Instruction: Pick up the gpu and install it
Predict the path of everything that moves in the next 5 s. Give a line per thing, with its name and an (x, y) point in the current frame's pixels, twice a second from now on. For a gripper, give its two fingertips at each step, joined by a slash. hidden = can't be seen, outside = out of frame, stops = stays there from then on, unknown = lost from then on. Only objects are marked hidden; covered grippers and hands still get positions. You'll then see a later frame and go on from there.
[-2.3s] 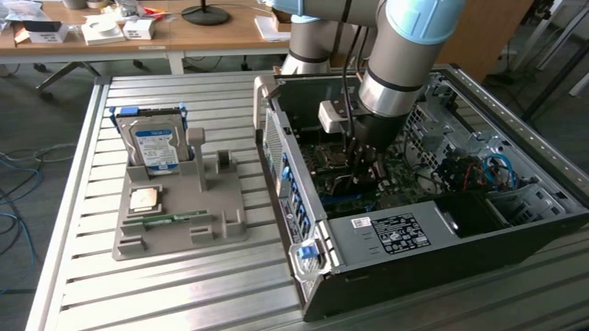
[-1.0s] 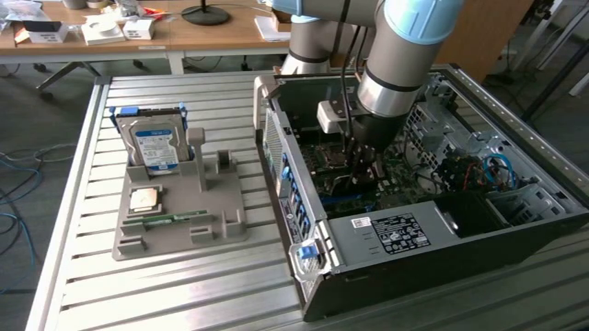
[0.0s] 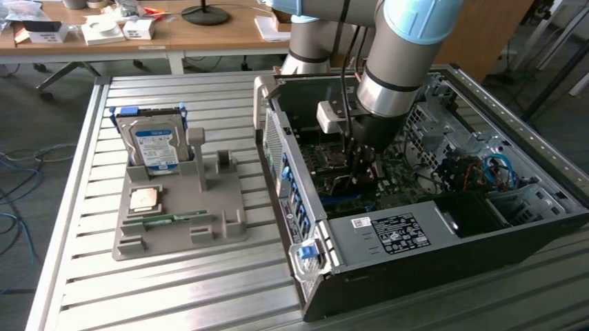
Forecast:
gripper: (349, 178)/(352, 185) (349, 178)/(352, 185) (349, 178)/(352, 185) (348, 175)/(354, 188) (347, 173)/(354, 189) (348, 170)/(355, 186) (349, 168)/(356, 183) (349, 167)/(357, 182) stops

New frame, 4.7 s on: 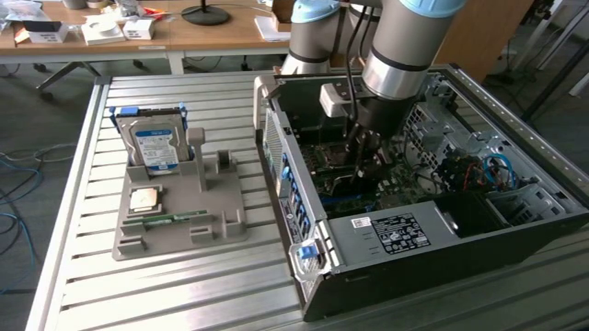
gripper: (350, 163)/(358, 179) (351, 162)/(359, 177) (352, 159)/(360, 175) (353, 156)/(361, 172) (354, 152)/(362, 168) (355, 149)/(363, 165) (356, 147)/(364, 163) (356, 146)/(364, 162) stops

